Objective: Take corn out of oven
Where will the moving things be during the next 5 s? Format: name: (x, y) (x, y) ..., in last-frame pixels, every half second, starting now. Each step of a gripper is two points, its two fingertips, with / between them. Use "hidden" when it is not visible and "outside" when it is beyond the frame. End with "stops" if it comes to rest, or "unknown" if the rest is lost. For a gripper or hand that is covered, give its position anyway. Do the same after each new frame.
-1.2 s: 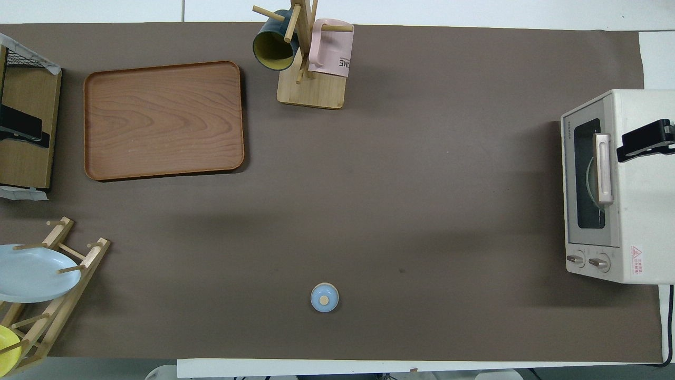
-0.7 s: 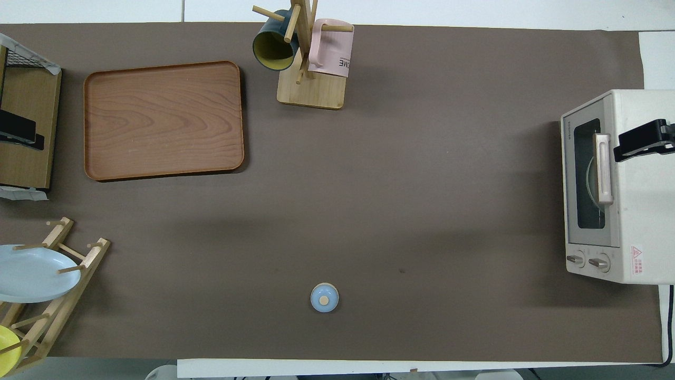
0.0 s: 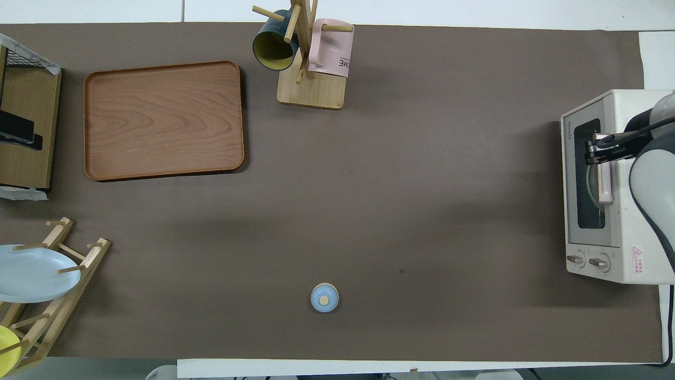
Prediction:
toaster oven door: (589, 173) (588, 173) (583, 173) (543, 178) (534, 179) stops
light green plate: (618, 179) (618, 179) hidden (581, 184) (578, 184) (573, 184) (573, 184) (561, 181) (459, 176) (341, 188) (324, 191)
yellow corn cob: hidden hidden hidden (575, 186) (573, 186) (571, 186) hidden hidden (468, 173) (347, 188) (329, 191)
robot's left gripper: (34, 142)/outside (34, 142)/outside (34, 142)/outside (34, 142)/outside (34, 142)/outside (34, 142)/outside (34, 142)/outside (34, 142)/outside (34, 142)/outside (34, 147)/outside (80, 159)/(25, 163)
robot's right gripper: (599, 159)/(589, 160) (602, 166)/(601, 166) (581, 166)/(581, 166) (498, 155)/(498, 155) (488, 143)/(480, 143) (550, 162)/(523, 159) (544, 173)/(524, 171) (532, 171)/(531, 171) (407, 164)/(406, 164) (293, 178)/(291, 178) (335, 140)/(315, 135)

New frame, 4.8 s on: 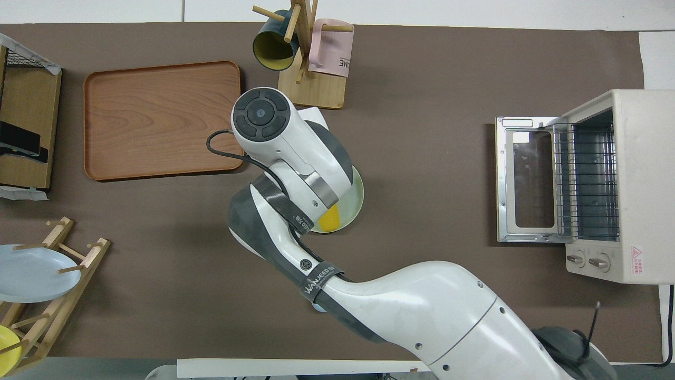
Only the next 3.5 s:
toaster oven door: (534, 179) (534, 179) (534, 179) (537, 179) (544, 178) (572, 174) (589, 173) (589, 173)
yellow corn cob: (329, 191) (329, 191) (329, 191) (287, 175) (200, 142) (153, 126) stops
robot's left gripper: (39, 155)/outside (233, 180)/(188, 186) (336, 183)/(299, 190) (326, 171)/(305, 176) (209, 117)/(187, 118) (161, 103)/(126, 102) (83, 99)/(33, 105) (23, 123)/outside
robot's right gripper: (295, 166)/(282, 160) (431, 132)/(426, 131) (477, 159)/(477, 159) (489, 166)/(488, 166) (501, 164)/(501, 164) (571, 147)/(569, 147) (607, 149)/(575, 150) outside/(618, 139)

